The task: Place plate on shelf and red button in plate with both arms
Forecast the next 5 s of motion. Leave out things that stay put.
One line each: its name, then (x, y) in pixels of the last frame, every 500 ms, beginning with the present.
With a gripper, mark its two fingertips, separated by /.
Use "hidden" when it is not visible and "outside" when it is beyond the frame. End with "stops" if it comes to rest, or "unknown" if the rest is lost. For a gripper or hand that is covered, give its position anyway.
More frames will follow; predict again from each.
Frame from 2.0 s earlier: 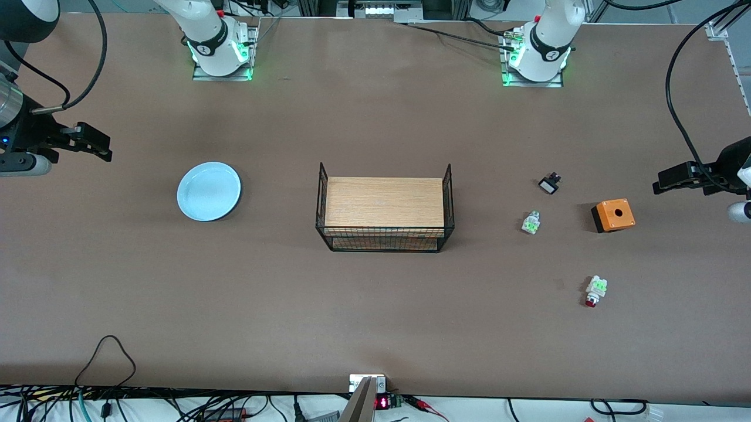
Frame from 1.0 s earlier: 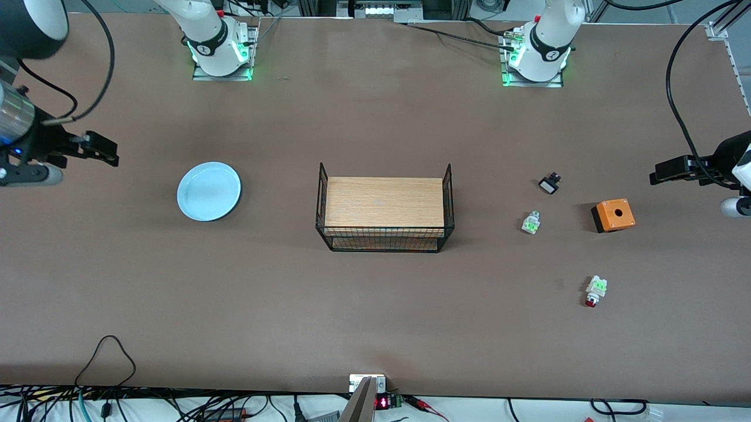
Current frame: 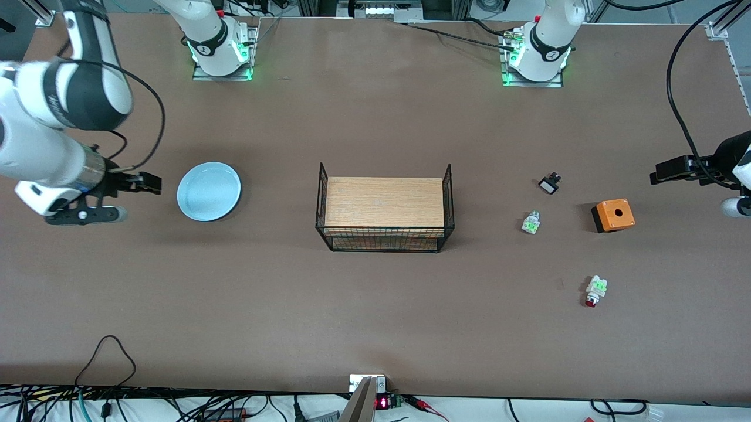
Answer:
light blue plate: (209, 191) (209, 191) (209, 191) (209, 191) (209, 191) (210, 191) (211, 192) (205, 191) (196, 184) (196, 174) (241, 164)
robot's left gripper: (652, 180)/(697, 181) (660, 181)/(706, 181) (667, 181)/(713, 180) (666, 182)/(712, 181) (674, 182)/(720, 180) (682, 182)/(728, 180) (681, 183)/(727, 182) (680, 186)/(726, 184) stops
robot's right gripper: (118, 193)/(157, 190) (143, 192)/(177, 193) (158, 195)/(189, 196) (165, 193)/(195, 193) (168, 192)/(192, 191) (179, 192)/(185, 192) (181, 192)/(182, 191) (170, 189)/(171, 189) (155, 181)/(156, 181) (150, 165)/(151, 166) (196, 149)/(197, 149)

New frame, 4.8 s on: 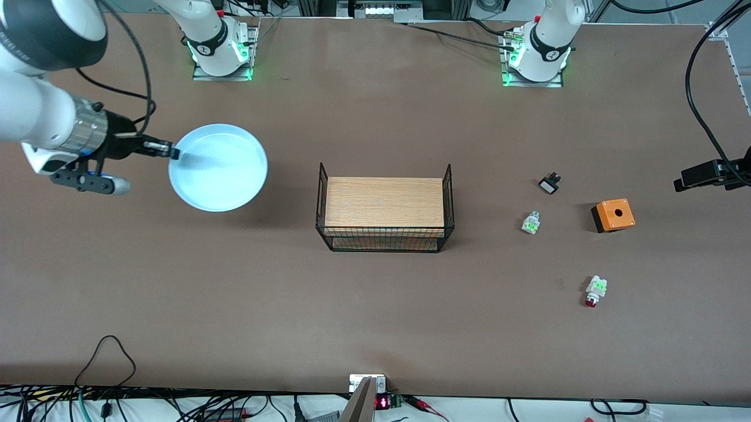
light blue plate: (218, 168) (285, 158) (333, 167) (378, 176) (387, 186) (390, 192) (387, 196) stops
robot's left gripper: (677, 187)/(723, 186) (678, 189)/(724, 188) (676, 193)/(722, 192) (677, 194)/(723, 193) (675, 198)/(721, 196) (675, 198)/(721, 197) (675, 198)/(721, 197) (675, 198)/(721, 197) (675, 198)/(721, 197) (674, 199)/(719, 198) (648, 217)/(689, 216)
robot's right gripper: (177, 154)/(178, 154) (245, 137)/(246, 138) (313, 134)/(314, 135) (345, 150)/(346, 150) (356, 159)/(357, 159) (360, 168)/(361, 169) (356, 174)/(357, 174) (350, 174)/(360, 179) (322, 159)/(354, 174) (251, 165)/(291, 172) (161, 186)/(204, 189)

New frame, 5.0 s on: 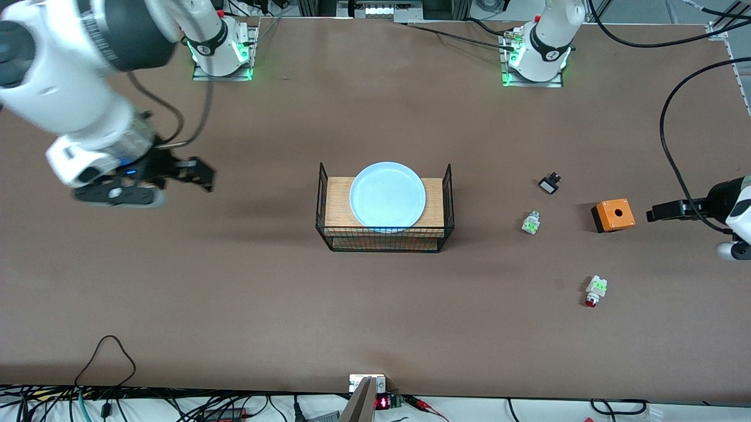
robot's left gripper: (650, 217)/(691, 215) (653, 222)/(693, 220) (634, 256)/(671, 254) (624, 262)/(660, 265) (613, 272)/(647, 277) (606, 281)/(639, 286) (586, 290)/(618, 293) (575, 294)/(606, 295) (583, 296)/(609, 297) (585, 297)/(598, 297) (584, 292)/(596, 292)
robot's right gripper: (167, 185)/(210, 187) (83, 187)/(126, 185) (78, 175)/(121, 175) stops

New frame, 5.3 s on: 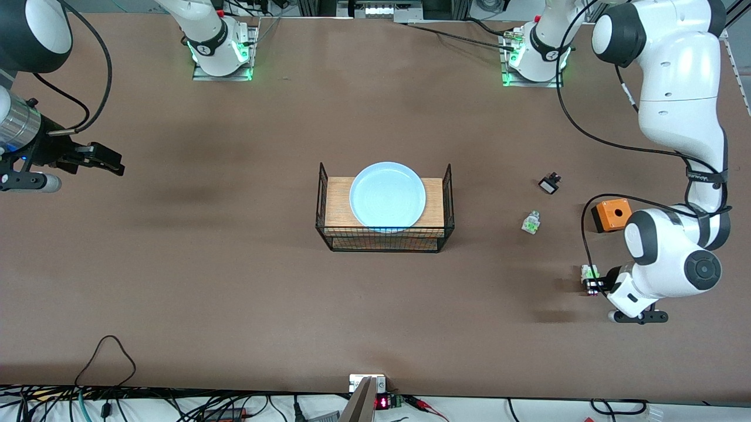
red button with green-white body: (590, 280) (595, 272) (605, 264) (613, 259) (629, 242) (594, 217) (527, 193) (461, 175) (414, 182) (398, 188) (393, 190)
robot's left gripper: (585, 288)/(597, 287) (591, 281)/(602, 280) (600, 274)/(611, 274) (608, 269)/(619, 269) (625, 254)/(637, 254) (597, 226)/(610, 224) (523, 207)/(537, 204) (460, 183)/(473, 178) (414, 195)/(426, 189) (407, 206)/(417, 201) (399, 206)/(410, 201)

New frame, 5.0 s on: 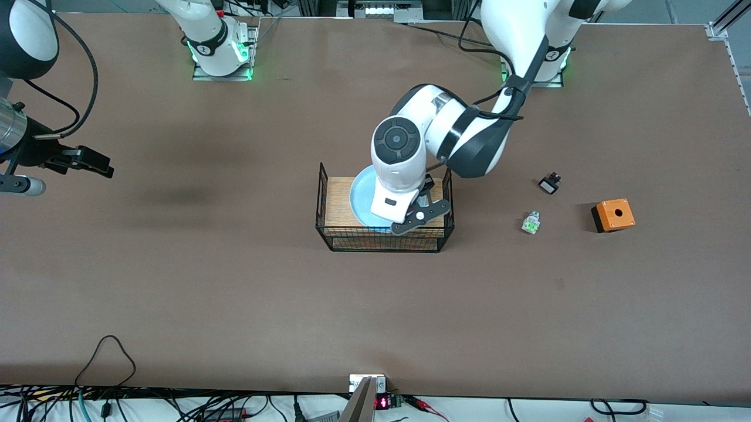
robot's left gripper: (399, 206)/(410, 201) (389, 199)/(400, 194) (390, 202)/(403, 196) (384, 209)/(414, 194) (407, 197)/(444, 180) (533, 178)/(578, 163) (634, 181)/(680, 167) (717, 188)/outside (717, 164)/outside (699, 167)/(743, 160) (646, 158)/(690, 156)

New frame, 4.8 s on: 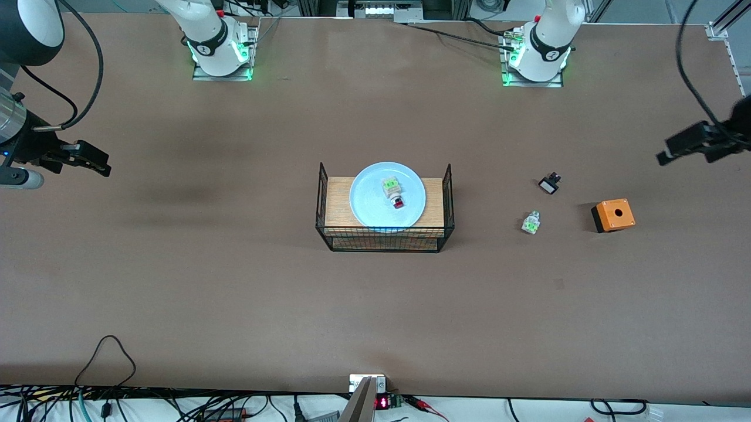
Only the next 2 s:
robot's left gripper: (661, 162)/(705, 159) (637, 174)/(679, 172) (634, 208)/(681, 207) (657, 179)/(705, 177) (642, 161)/(687, 158)

